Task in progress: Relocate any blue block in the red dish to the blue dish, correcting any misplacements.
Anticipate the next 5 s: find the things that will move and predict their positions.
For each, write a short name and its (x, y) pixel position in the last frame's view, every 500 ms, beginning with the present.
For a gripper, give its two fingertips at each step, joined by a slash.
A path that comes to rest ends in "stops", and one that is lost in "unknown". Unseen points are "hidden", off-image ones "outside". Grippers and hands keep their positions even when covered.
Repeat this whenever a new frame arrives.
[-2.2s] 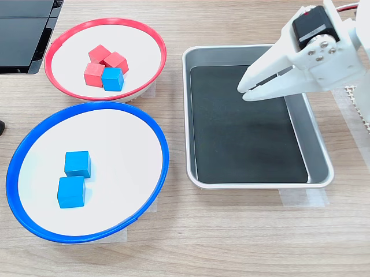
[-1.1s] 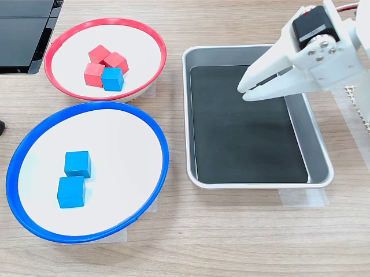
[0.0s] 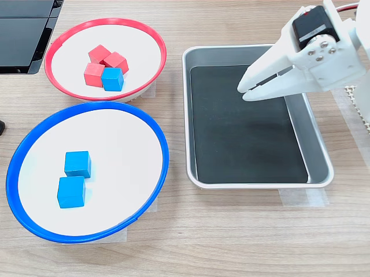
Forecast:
gripper: (247, 101)/(247, 101) (247, 101)/(247, 101) (247, 101)/(247, 101) (247, 101)/(247, 101) (247, 102)/(247, 102) (249, 87)/(249, 87) (218, 44)/(218, 44) (164, 32)/(155, 28) (135, 37)/(127, 34) (122, 60)/(109, 55) (136, 87)/(117, 83)

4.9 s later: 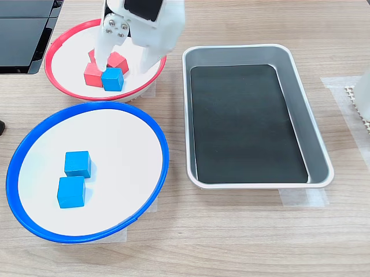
blue block: (112, 79) (112, 79) (112, 79) (112, 79) (109, 78) (110, 78) (95, 47) (88, 86) (109, 139) (116, 156) (109, 171)
red block: (94, 75) (95, 74) (95, 73) (98, 67) (95, 66) (95, 65) (95, 66) hidden (95, 66) stops
red block: (99, 55) hidden hidden (108, 53) (108, 53) (108, 53) (108, 53) hidden (108, 53) hidden hidden
gripper: (133, 84)/(114, 79) (127, 91)/(107, 87) (125, 93)/(106, 89) (125, 89)/(107, 85) (121, 91)/(106, 88) (117, 91)/(116, 91) (94, 51)/(93, 51) (84, 112)/(83, 112) (123, 154)/(122, 154) (128, 169)/(127, 169) (119, 182)/(118, 182)

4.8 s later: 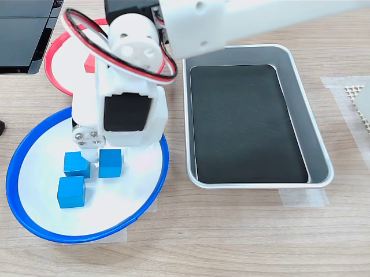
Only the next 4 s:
blue block: (110, 163) (108, 177) (105, 175) stops
blue block: (77, 165) (73, 166) (69, 167) stops
gripper: (121, 175)/(120, 175) (122, 185)/(105, 184) (115, 153)/(93, 151) (138, 70)/(138, 70) (237, 100)/(237, 100) (251, 112)/(251, 112) stops

